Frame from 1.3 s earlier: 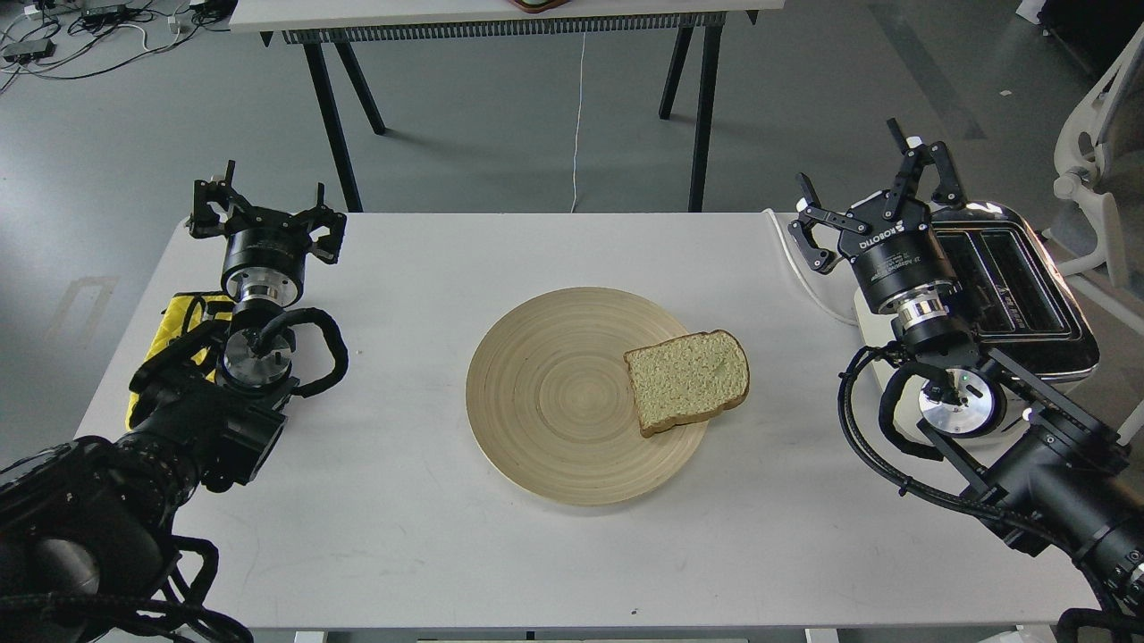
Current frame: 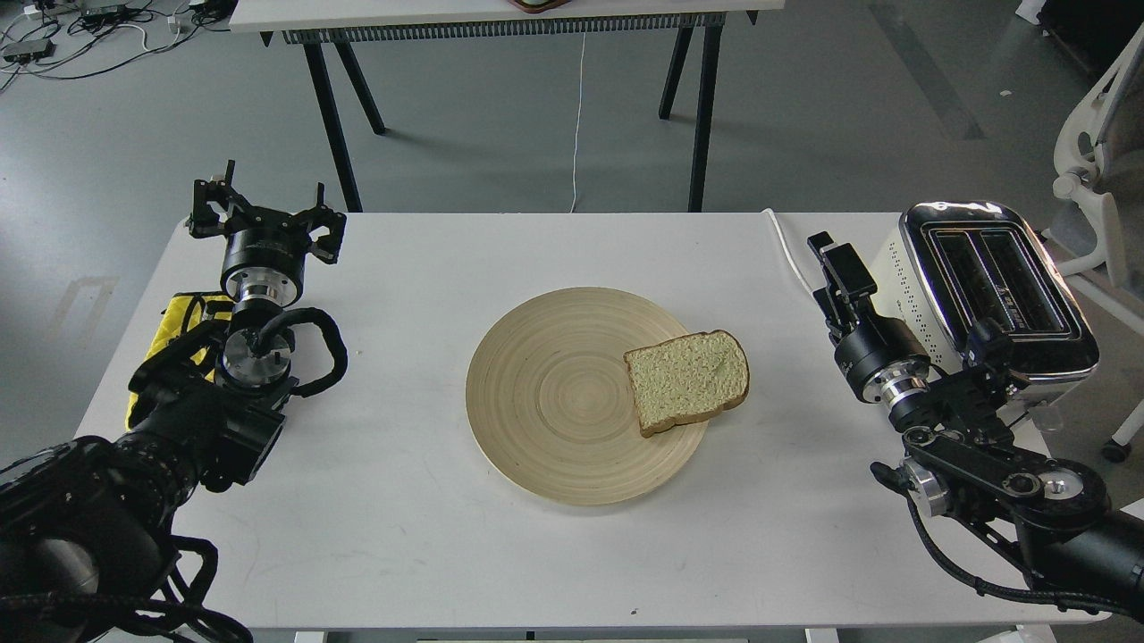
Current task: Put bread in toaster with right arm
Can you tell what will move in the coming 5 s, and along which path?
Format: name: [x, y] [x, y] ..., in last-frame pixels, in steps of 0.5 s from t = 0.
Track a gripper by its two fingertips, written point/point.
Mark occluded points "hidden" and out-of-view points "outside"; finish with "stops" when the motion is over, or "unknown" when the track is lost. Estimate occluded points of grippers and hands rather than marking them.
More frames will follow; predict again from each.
slice of bread: [686, 380] [686, 380] [681, 378] [692, 361] [898, 213] [1074, 195] [1073, 229] [1023, 257] [982, 278] [972, 281] [972, 282]
robot's right gripper: [819, 240]/[824, 288] [763, 328]/[784, 366] [709, 371]/[717, 382] [715, 373]/[716, 373] [909, 201]/[909, 201] outside [1127, 227]/[1127, 227] [1070, 252]/[1075, 253] [1033, 253]/[1083, 267] [998, 121]/[1006, 170] [836, 80]/[777, 147]

